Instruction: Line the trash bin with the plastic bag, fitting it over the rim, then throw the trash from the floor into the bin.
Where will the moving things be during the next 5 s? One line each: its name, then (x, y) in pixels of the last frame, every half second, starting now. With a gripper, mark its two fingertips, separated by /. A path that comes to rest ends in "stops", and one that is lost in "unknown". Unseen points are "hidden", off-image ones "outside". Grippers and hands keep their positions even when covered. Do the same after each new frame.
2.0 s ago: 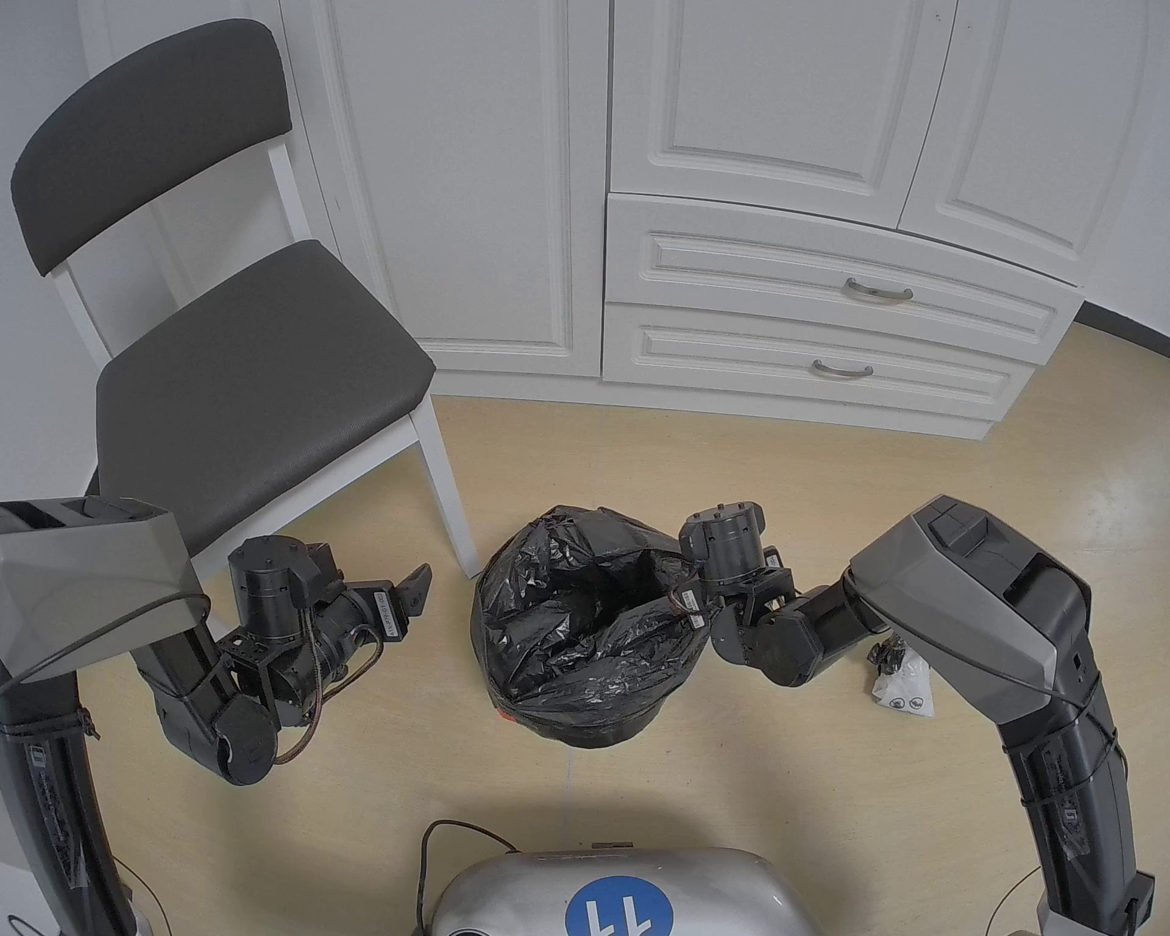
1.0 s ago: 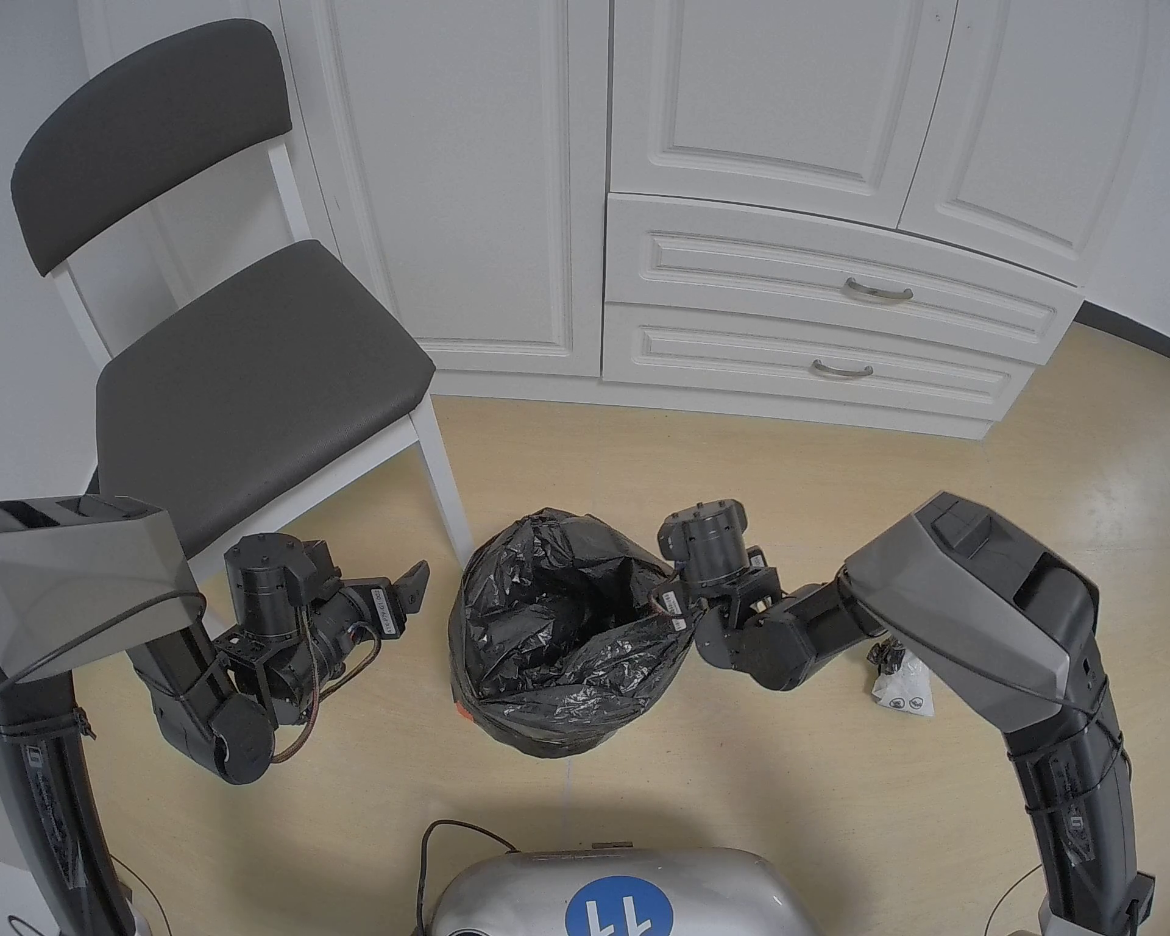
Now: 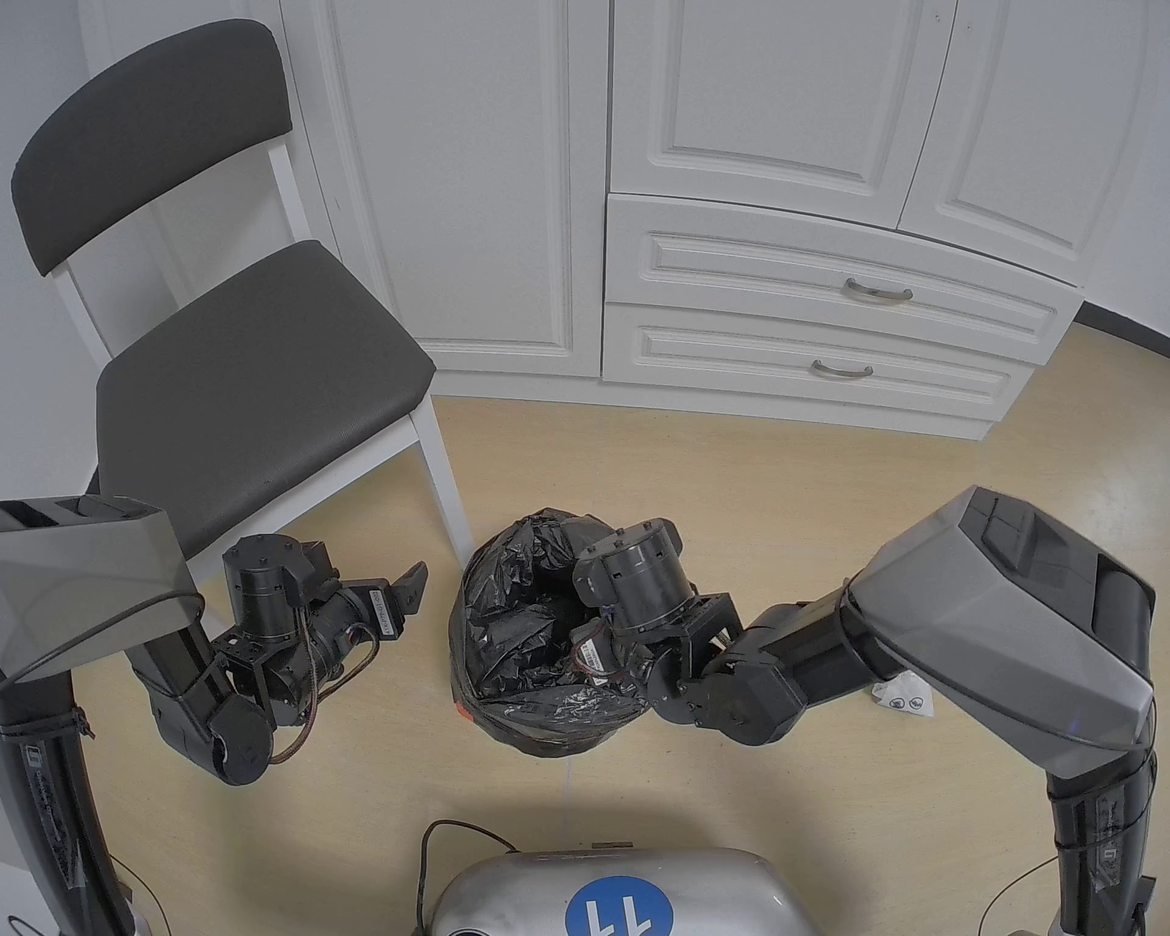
robot's left gripper: (336, 573)/(419, 566) (332, 570)/(415, 563) (330, 570)/(412, 562) (330, 572)/(412, 565) (350, 596)/(431, 593) (394, 653)/(471, 656) (379, 665)/(454, 666) (354, 647)/(429, 645) (362, 662)/(436, 662) (405, 694)/(479, 698) (397, 648)/(468, 646)
robot's right gripper: (601, 620)/(641, 603) (552, 638)/(599, 616) (595, 661)/(599, 659) (612, 729)/(616, 727) (578, 749)/(582, 746) (573, 702)/(578, 699) (638, 648)/(643, 646) (673, 629)/(677, 627) (681, 643)/(685, 641) (642, 647)/(646, 645) (670, 638)/(675, 636)

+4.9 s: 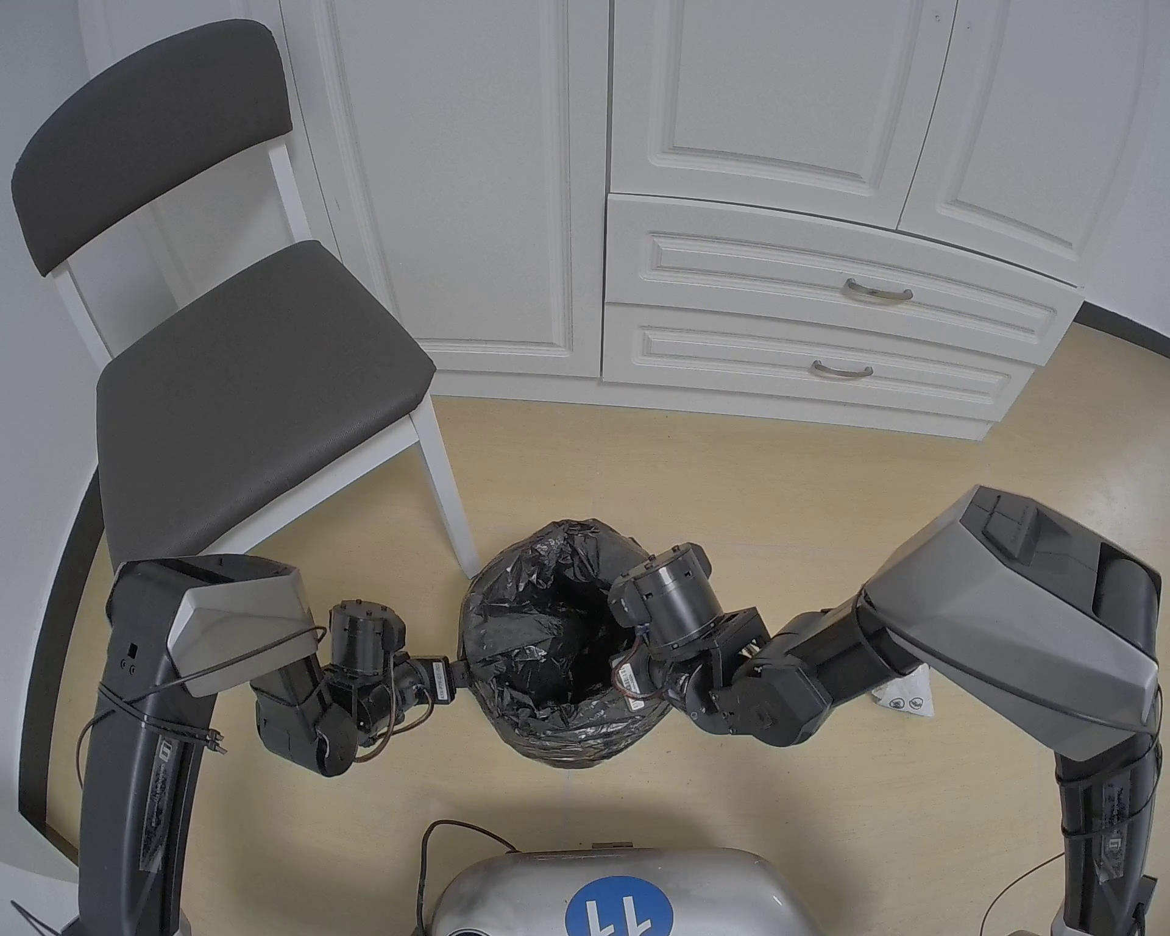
robot's right gripper: (657, 647)/(661, 646) (673, 582)/(677, 581) (645, 597)/(649, 597) (659, 578)/(663, 577) (688, 533)/(692, 532) (706, 559)/(710, 559) (676, 620)/(680, 620) (678, 608)/(681, 609) (669, 638)/(673, 640) (674, 641)/(677, 643) (686, 611)/(690, 612)

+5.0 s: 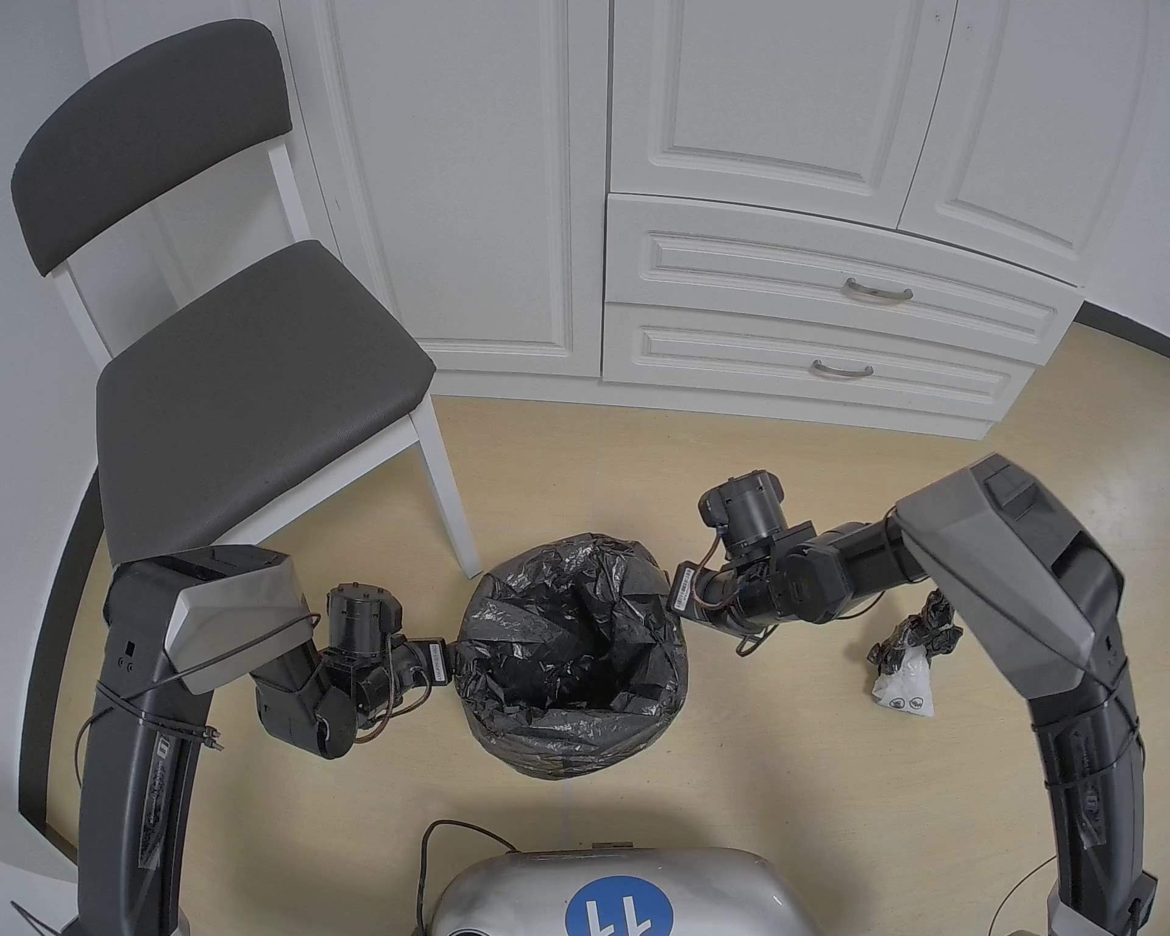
robot's left gripper: (396, 643)/(466, 640) (383, 639)/(454, 636) (332, 672)/(411, 682) (267, 670)/(353, 692) (217, 642)/(309, 666) (185, 679)/(277, 710) (123, 581)/(212, 603) (101, 574)/(185, 596) stops
robot's right gripper: (686, 611)/(690, 612) (760, 619)/(764, 619) (860, 604)/(864, 603) (901, 586)/(984, 555) (984, 596)/(1066, 549) (1010, 557)/(1087, 541) (1000, 495)/(1079, 491) (954, 482)/(1033, 485) (914, 603)/(980, 606) (915, 600)/(968, 619) (912, 607)/(962, 628)

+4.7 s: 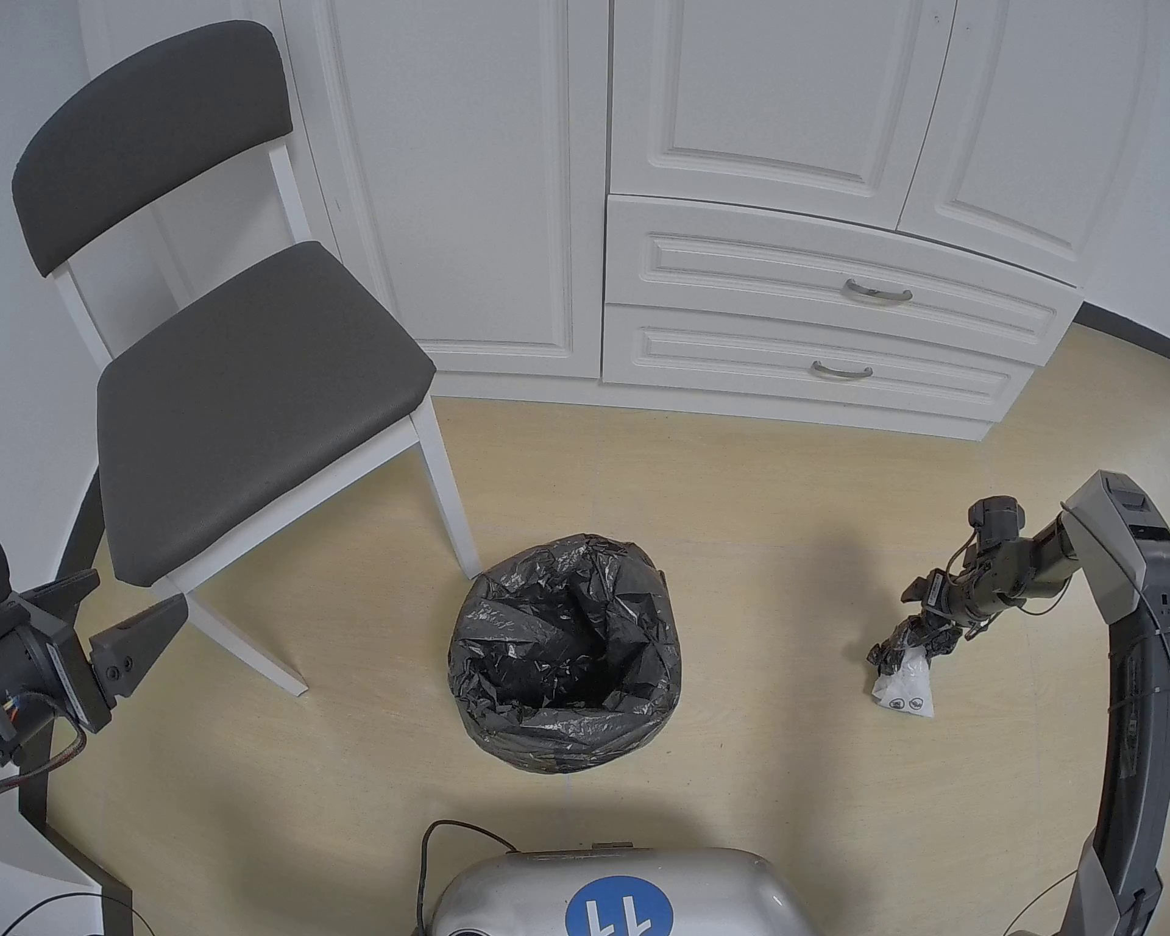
crumpled black and white trash: (912, 653) (910, 654) (909, 657) (923, 642) (939, 596) (913, 519) (820, 478) (693, 528) (624, 569) (587, 603) (588, 631)
robot's left gripper: (95, 577)/(178, 600) (96, 577)/(179, 599) (96, 577)/(179, 599) (95, 576)/(178, 597) (95, 576)/(178, 598) (86, 567)/(167, 588) (62, 548)/(141, 573) (57, 546)/(134, 573) stops
robot's right gripper: (909, 600)/(959, 622) (905, 608)/(955, 629) (892, 641)/(941, 664) (918, 653)/(922, 655) (943, 596)/(948, 597) (905, 519)/(911, 518) (805, 442)/(813, 442) (645, 544)/(654, 542) (589, 587)/(597, 589) (575, 596)/(583, 600) (569, 622)/(577, 625)

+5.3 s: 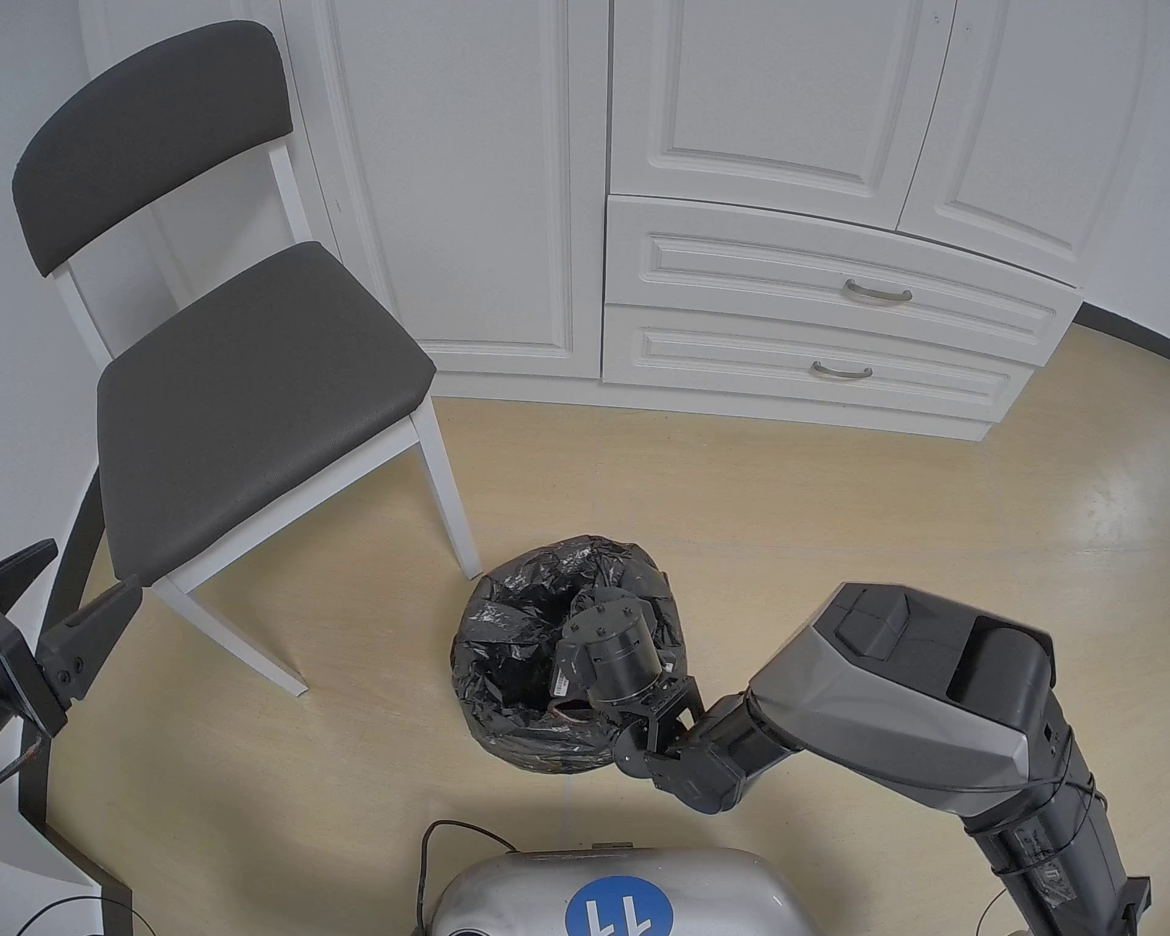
black plastic bag: (569, 653) (569, 648) (570, 643) (581, 641) (600, 640) (601, 645) (588, 651) (592, 635) (592, 633) (587, 643) (587, 643)
round trash bin: (569, 653) (569, 648) (570, 643) (581, 641) (600, 640) (601, 645) (588, 651) (592, 638) (592, 635) (587, 643) (587, 643)
crumpled black and white trash: (589, 645) (579, 639) (569, 633) (580, 632) (606, 633) (609, 639) (588, 647) (596, 617) (600, 612) (589, 638) (582, 643)
robot's left gripper: (53, 547)/(132, 581) (53, 547)/(133, 581) (57, 551)/(138, 586) (60, 556)/(141, 592) (68, 563)/(152, 609) stops
robot's right gripper: (592, 638)/(600, 639) (580, 646)/(588, 647) (546, 610)/(554, 611) (538, 594)/(545, 595) (614, 638)/(622, 638) (614, 611)/(622, 612) (563, 683)/(571, 682) (607, 600)/(614, 601) (611, 584)/(618, 586) (585, 638)/(592, 639) (571, 632)/(579, 632)

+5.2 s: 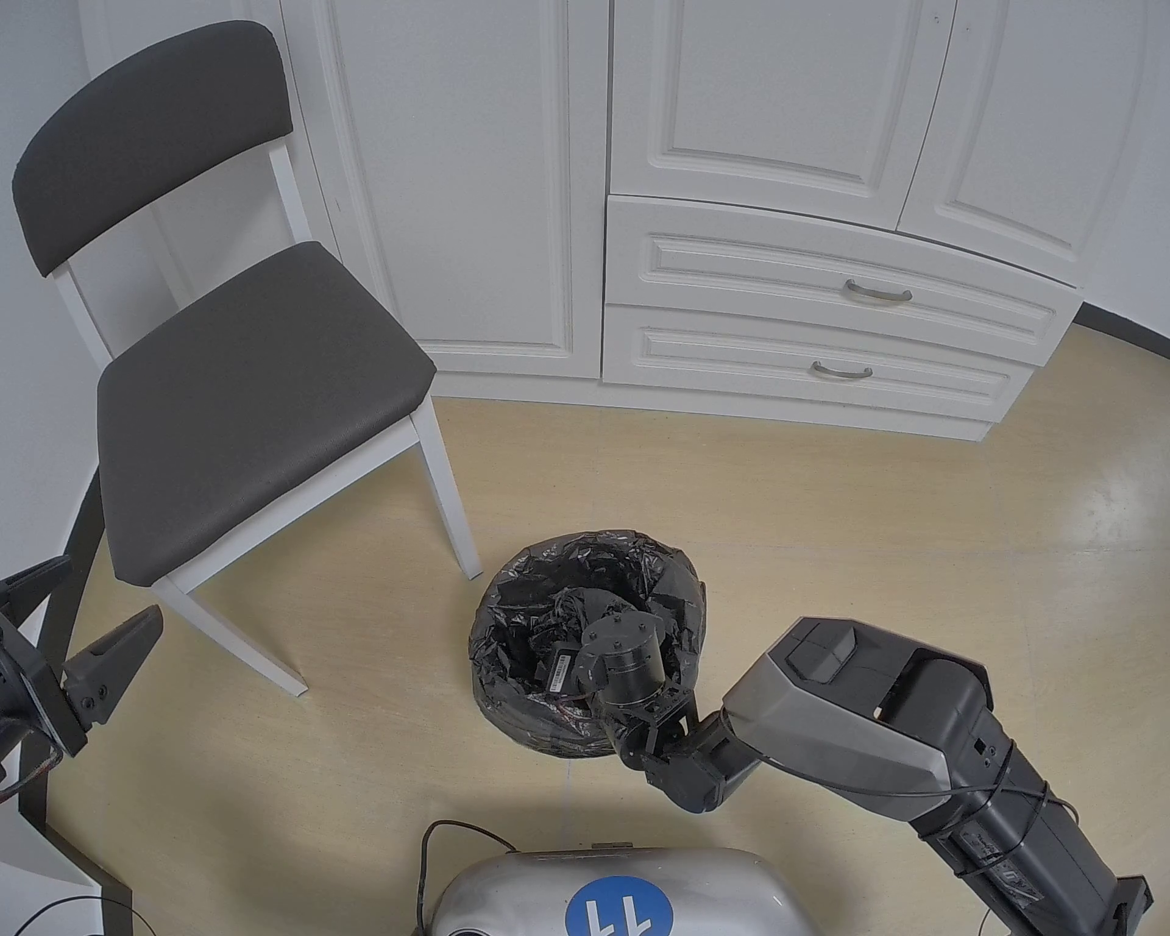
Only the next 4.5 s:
robot's left gripper: (68, 563)/(153, 610) (67, 563)/(152, 610) (66, 562)/(151, 609) (67, 563)/(152, 610) (71, 569)/(157, 614) (71, 556)/(157, 586) (93, 555)/(182, 582) (70, 541)/(157, 567) outside/(41, 572) outside
robot's right gripper: (575, 633)/(582, 633) (563, 644)/(601, 646) (542, 634)/(625, 640) (568, 606)/(660, 603) (713, 538)/(805, 523) (842, 526)/(929, 497) (857, 540)/(943, 526) (940, 530)/(1027, 522) (1132, 539)/outside outside

